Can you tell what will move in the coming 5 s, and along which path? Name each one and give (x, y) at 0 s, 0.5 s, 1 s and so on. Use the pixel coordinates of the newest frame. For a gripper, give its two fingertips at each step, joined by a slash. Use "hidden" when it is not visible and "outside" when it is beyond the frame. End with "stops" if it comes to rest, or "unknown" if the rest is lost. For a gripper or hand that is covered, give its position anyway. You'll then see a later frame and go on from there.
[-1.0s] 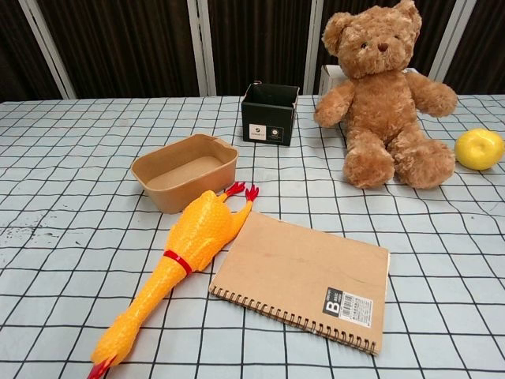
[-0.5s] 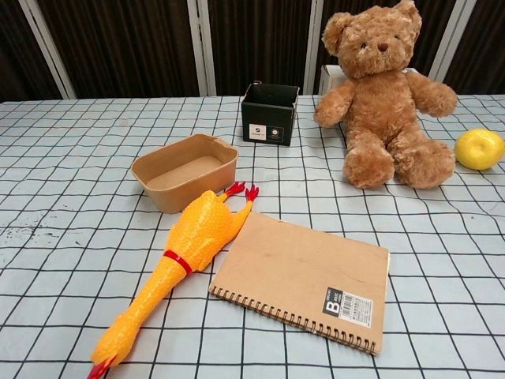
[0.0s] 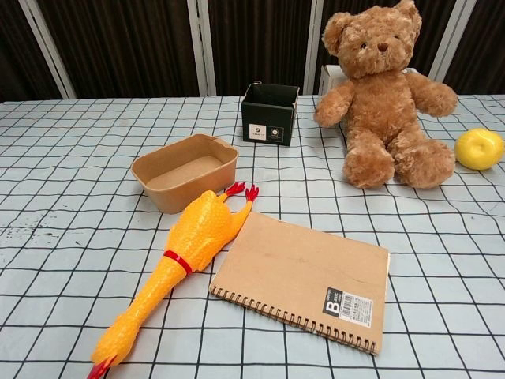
black gripper with orange tips: outside outside (478, 119)/(483, 104) (453, 116)/(452, 100) (431, 109)/(431, 97) (423, 106)/(424, 99) (430, 104)/(432, 98) (422, 111)/(424, 104) (429, 115)/(431, 108) (433, 113)/(434, 107) (436, 114)/(437, 106)

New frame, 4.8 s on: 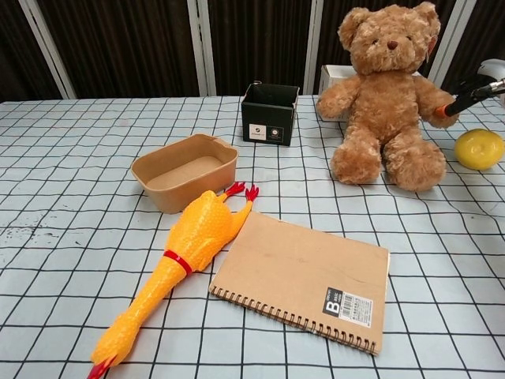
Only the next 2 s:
black gripper with orange tips: (436, 113)/(436, 106) (437, 114)/(438, 107) (432, 121)/(432, 101) (457, 116)/(453, 99) outside

